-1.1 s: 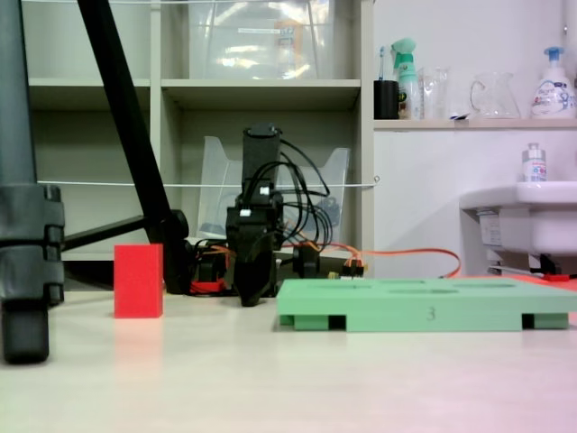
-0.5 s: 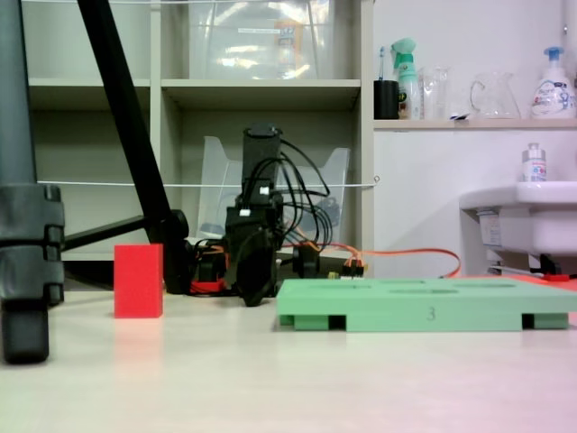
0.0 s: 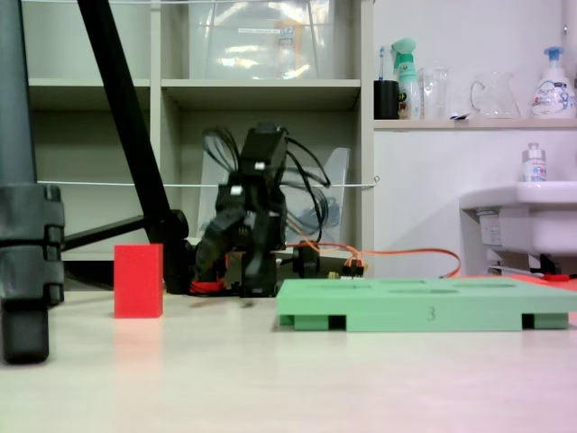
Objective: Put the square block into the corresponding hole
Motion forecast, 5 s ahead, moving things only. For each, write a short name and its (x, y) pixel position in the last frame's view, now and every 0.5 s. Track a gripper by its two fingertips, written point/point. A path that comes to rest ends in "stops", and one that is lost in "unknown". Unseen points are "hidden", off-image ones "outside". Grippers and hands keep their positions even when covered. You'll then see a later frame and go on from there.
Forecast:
red square block: (138, 281) (138, 281) (138, 281) (138, 281) (139, 280) (146, 277) (210, 237) (331, 217) (392, 236) (405, 259) (405, 272)
black robot gripper: (199, 275)/(252, 280) (166, 198)/(223, 209) (121, 213)/(193, 233) (106, 240)/(183, 261) (100, 257)/(175, 276) (120, 267)/(179, 275) (186, 230)/(238, 235) (304, 215)/(355, 214) (366, 236)/(417, 232) (379, 257)/(430, 254) (376, 263)/(431, 262)

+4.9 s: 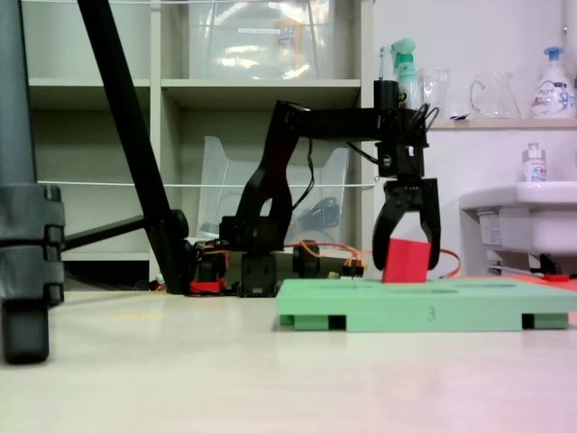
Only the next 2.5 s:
black robot gripper: (379, 270)/(430, 269) (364, 237)/(437, 237) (328, 165)/(333, 164) (250, 231)/(254, 231) (251, 304)/(255, 304) (253, 305)/(258, 305)

